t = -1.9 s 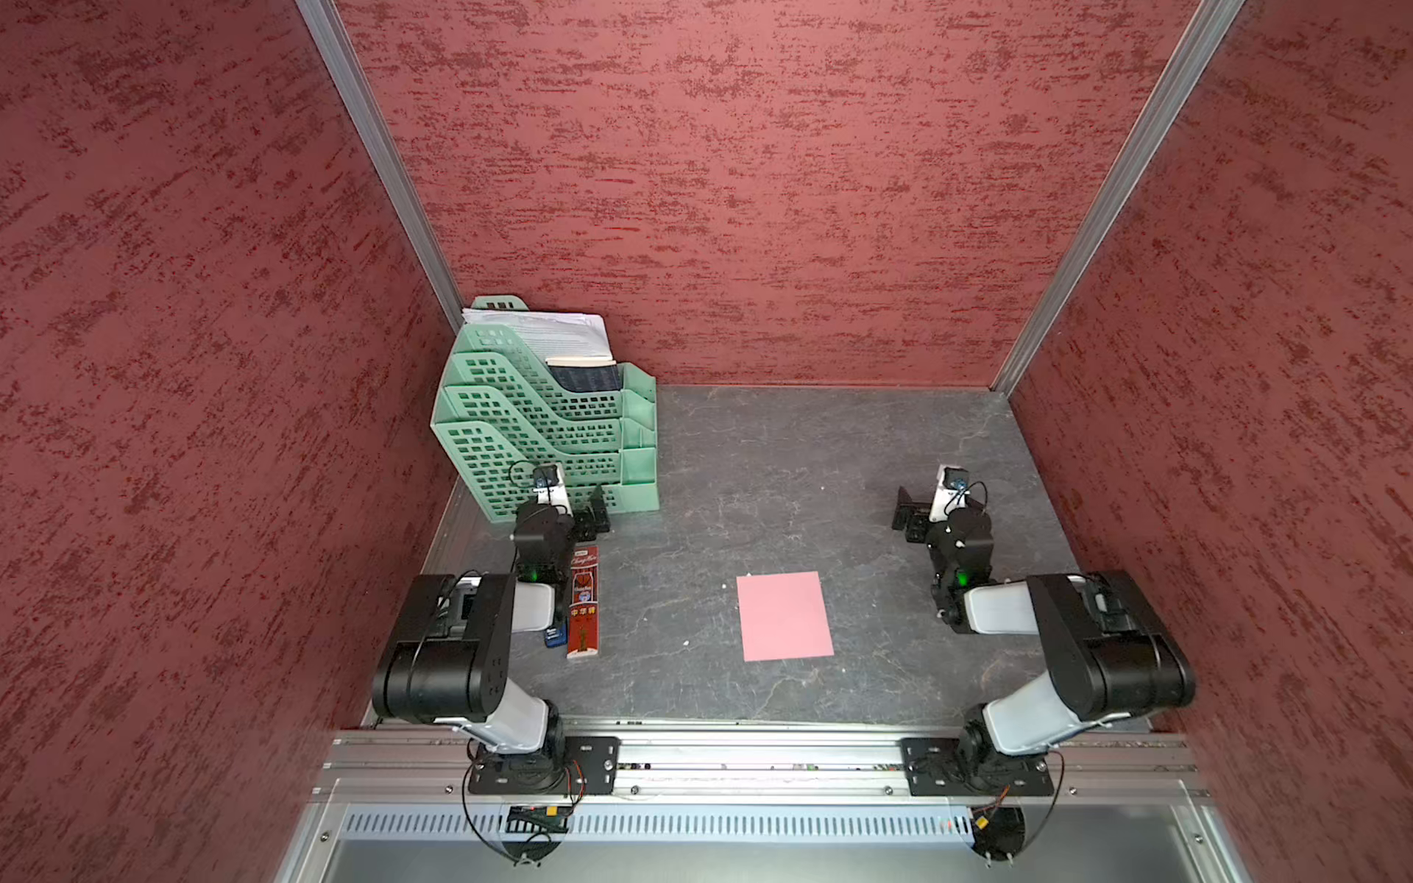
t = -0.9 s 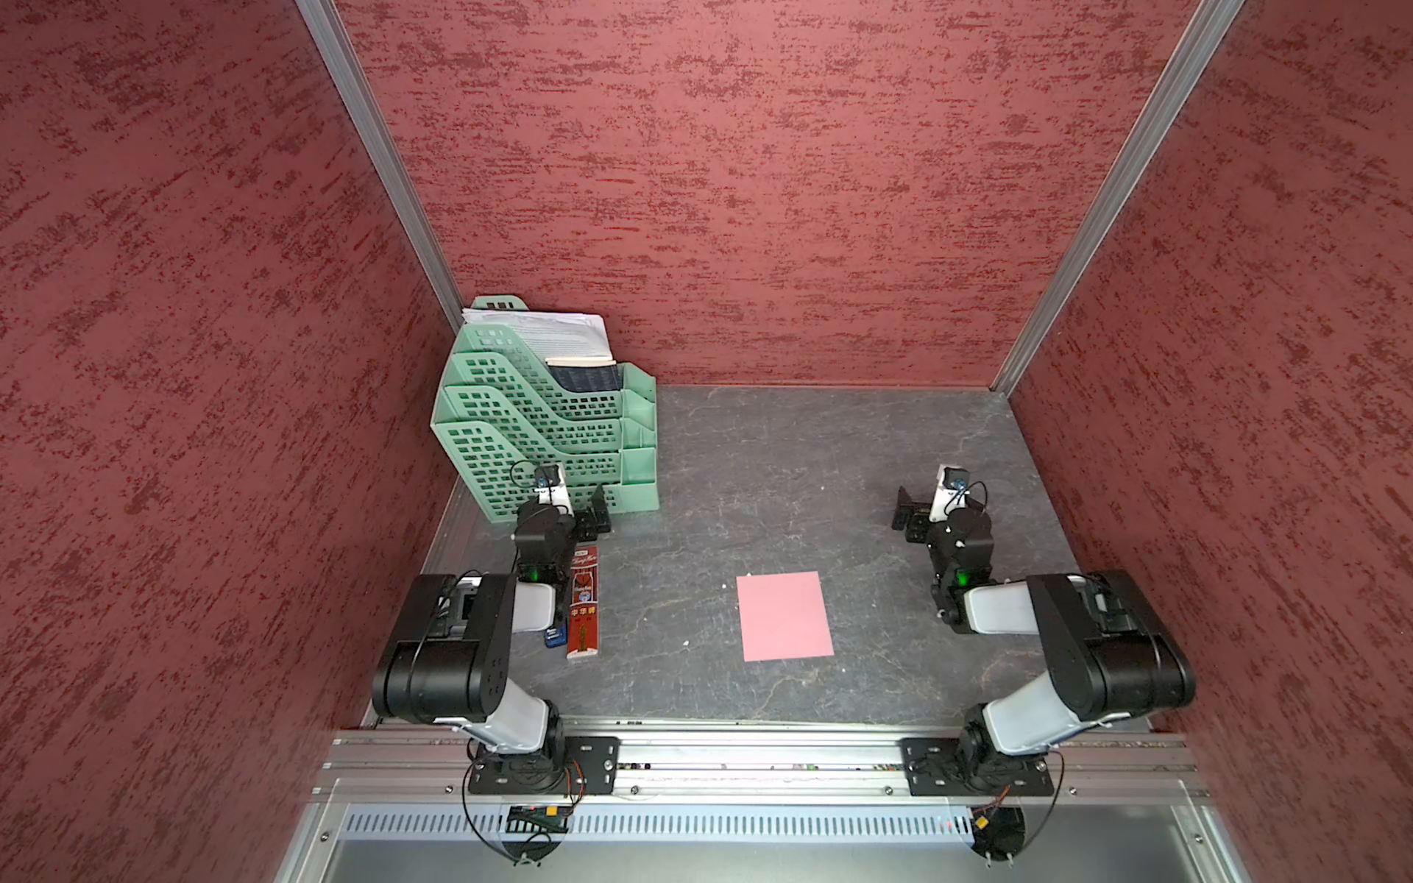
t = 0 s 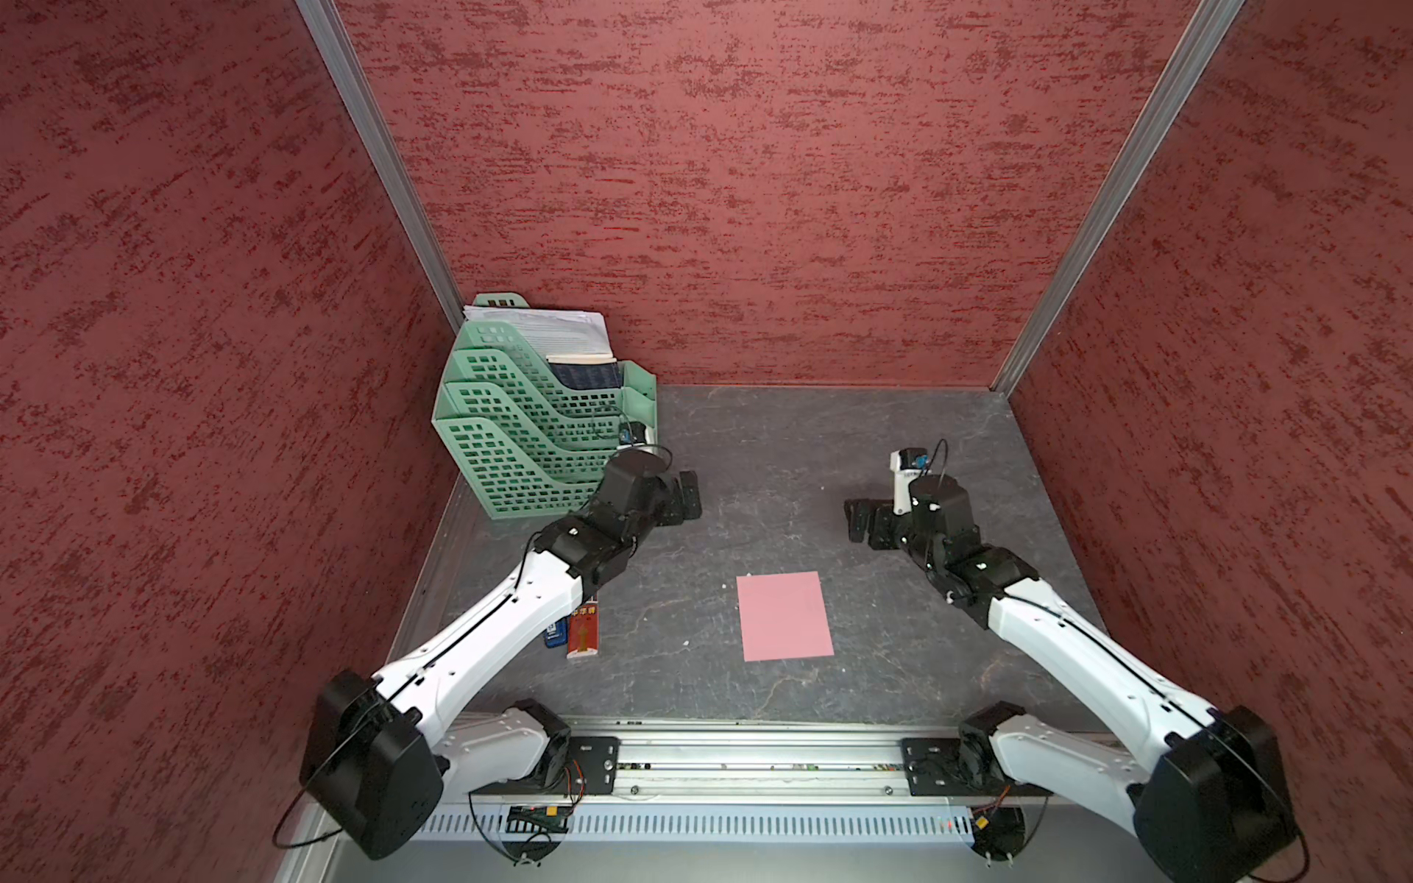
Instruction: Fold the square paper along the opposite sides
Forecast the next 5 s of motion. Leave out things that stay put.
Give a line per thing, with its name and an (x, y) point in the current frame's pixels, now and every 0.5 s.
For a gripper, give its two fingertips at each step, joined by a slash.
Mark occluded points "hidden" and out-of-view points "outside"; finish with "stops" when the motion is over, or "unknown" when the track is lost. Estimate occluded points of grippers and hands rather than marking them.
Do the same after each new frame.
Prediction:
pink square paper: (784, 616) (784, 616) (776, 615) (763, 611) (757, 605) (764, 597) (770, 591) (765, 593) (739, 573) (740, 523) (741, 520)
robot's left gripper: (638, 482)/(694, 477) (688, 604)/(730, 594) (708, 616)/(750, 603) (714, 608)/(756, 595) (717, 601)/(758, 589) (728, 593)/(757, 585) (731, 591)/(770, 585) (734, 591)/(758, 589) (717, 577)/(731, 574) (723, 514)/(733, 510) (726, 515)/(734, 510)
robot's right gripper: (847, 503)/(899, 503) (810, 608)/(848, 610) (792, 621)/(823, 623) (771, 623)/(800, 623) (760, 625)/(786, 623) (762, 629)/(789, 626) (756, 625)/(784, 621) (758, 627)/(786, 621) (776, 572)/(802, 572) (772, 528)/(779, 538) (766, 514)/(765, 521)

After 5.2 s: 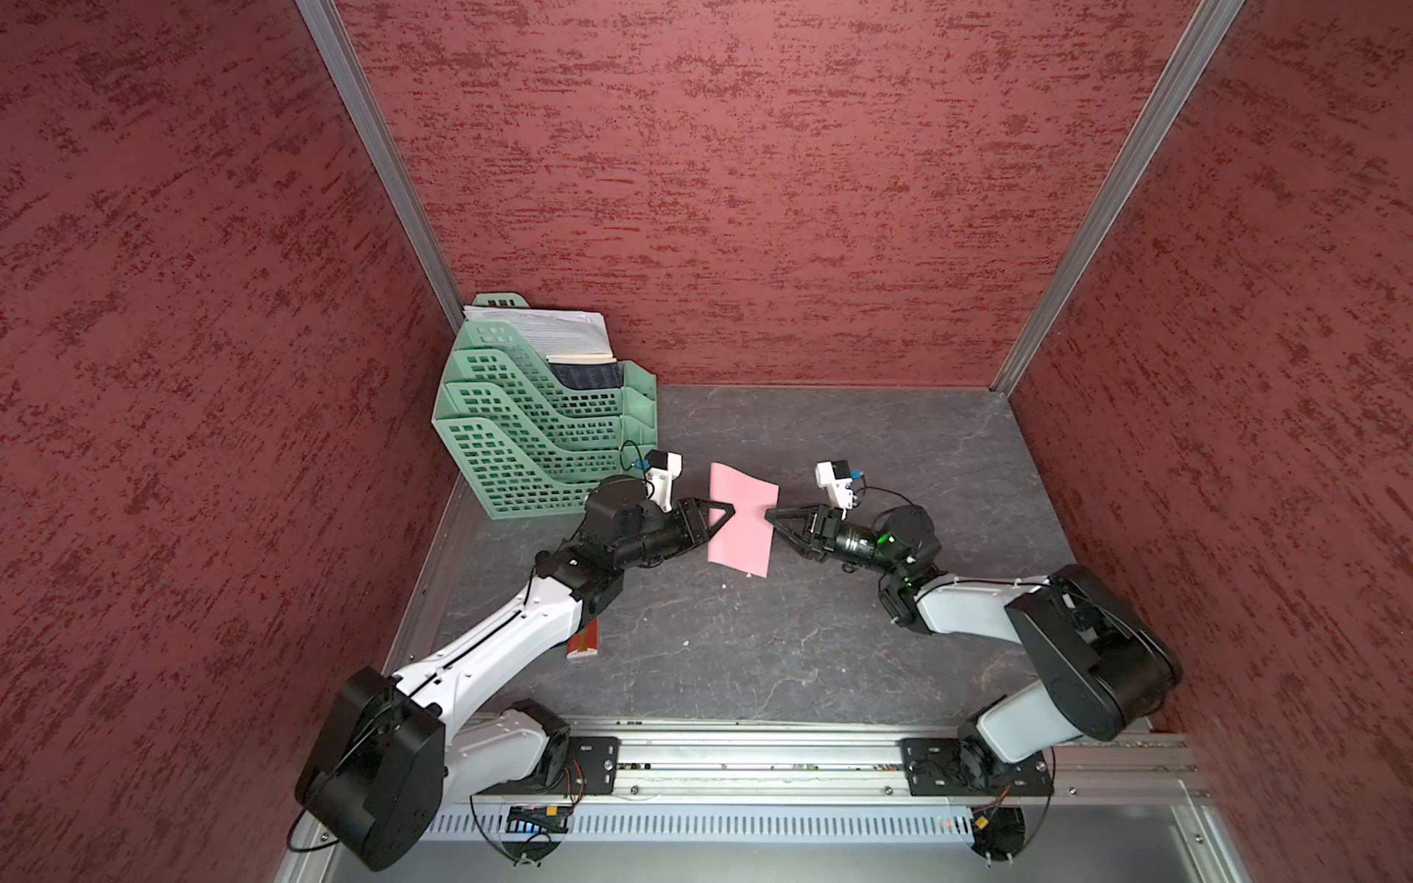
pink square paper: (742, 519) (742, 519) (737, 514) (735, 517) (735, 519) (733, 519) (733, 519) (751, 488) (742, 497) (749, 504) (753, 508)
robot's left gripper: (725, 512)/(733, 508) (724, 511)/(731, 507) (722, 506)/(728, 502) (720, 509)/(726, 506) (719, 510)/(725, 507) (717, 511)/(723, 508) (711, 512)/(723, 506) (697, 483)/(707, 476) (712, 496)/(714, 497) (708, 503)/(711, 504) (710, 509)/(712, 509)
robot's right gripper: (769, 510)/(767, 516) (770, 509)/(768, 514) (768, 509)/(764, 515) (767, 507)/(764, 511) (760, 510)/(759, 512) (758, 510)/(756, 513) (756, 515)/(756, 515) (778, 479)/(778, 479) (781, 488)/(781, 488) (789, 499)/(789, 499) (793, 497)/(793, 497)

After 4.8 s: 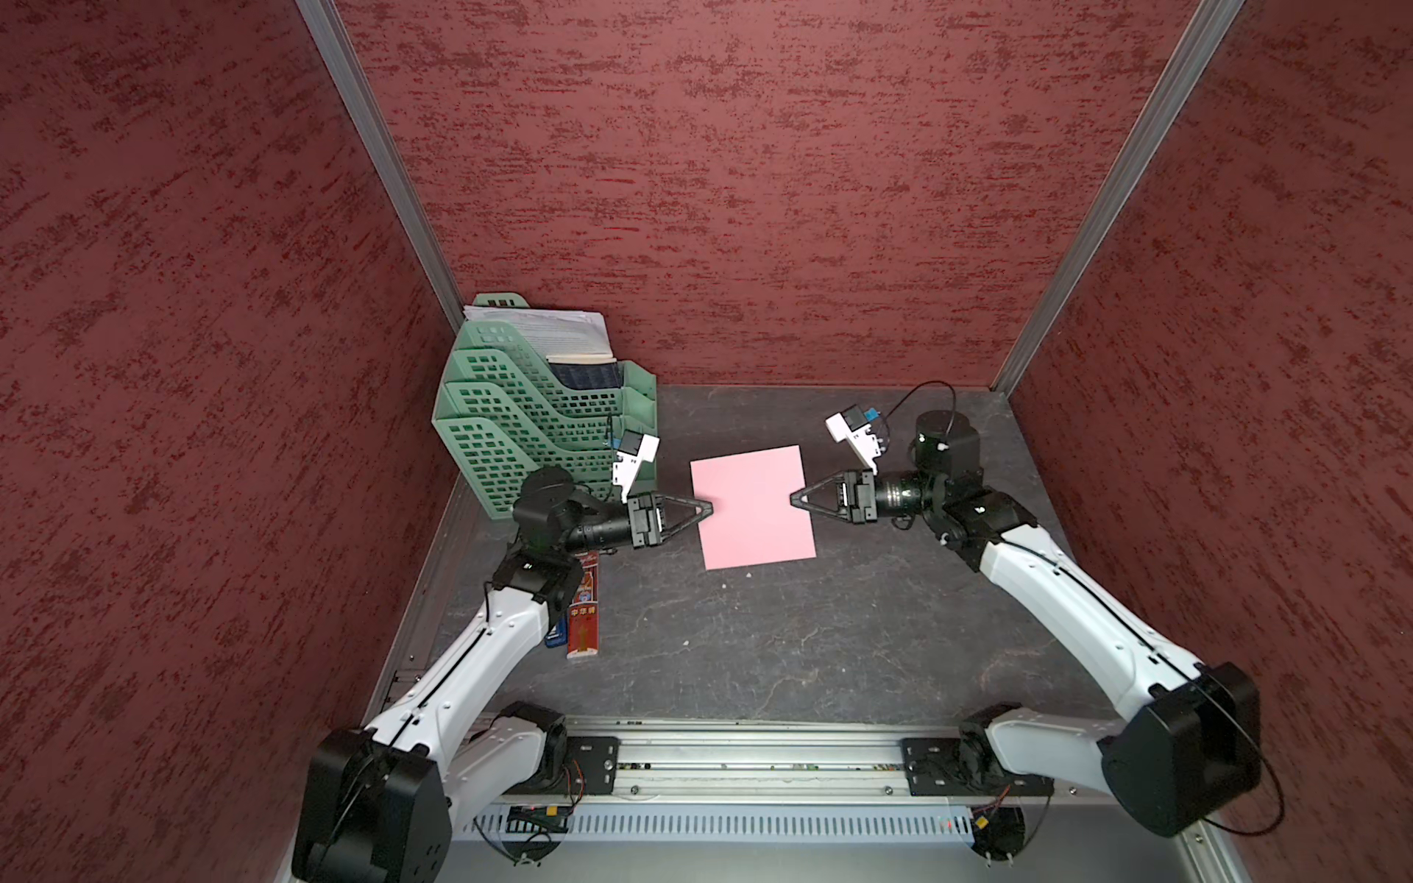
robot's left gripper: (708, 507)/(711, 508) (711, 511)/(714, 511) (711, 510)/(711, 510) (718, 498)/(718, 498) (737, 502)/(737, 502) (718, 489)/(718, 490) (716, 487)/(716, 487) (720, 495)/(721, 495) (728, 502)/(728, 502) stops
robot's right gripper: (793, 498)/(793, 498) (793, 496)/(793, 496) (793, 496)/(793, 496) (815, 470)/(821, 468) (790, 479)/(798, 479) (787, 484)/(790, 478) (779, 508)/(780, 495) (760, 520)/(761, 507) (742, 519)/(742, 508) stops

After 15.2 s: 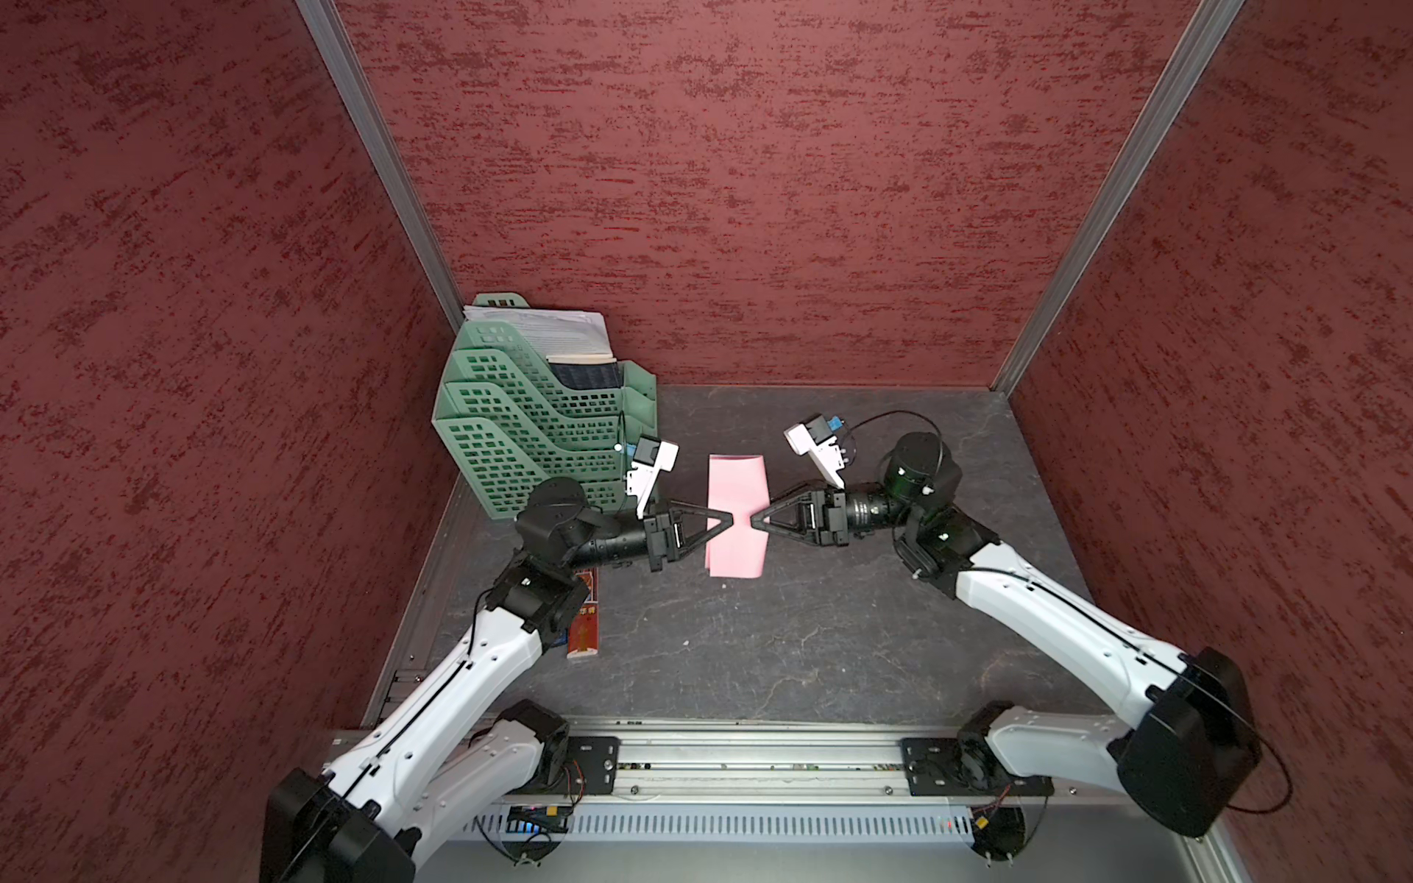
pink square paper: (737, 517) (735, 514) (742, 512) (762, 574) (763, 620) (755, 615) (754, 611) stops
robot's left gripper: (731, 518)/(731, 518) (731, 517)/(731, 517) (739, 513)/(739, 513) (762, 573)/(763, 573) (764, 617)/(765, 618) (755, 612)/(756, 612) (752, 611)/(753, 611) (736, 586)/(745, 590) stops
robot's right gripper: (753, 518)/(751, 514) (762, 514)/(759, 510) (773, 524)/(772, 518) (824, 561)/(840, 550) (788, 617)/(803, 603) (775, 614)/(789, 602) (763, 623)/(777, 612) (754, 618)/(767, 610) stops

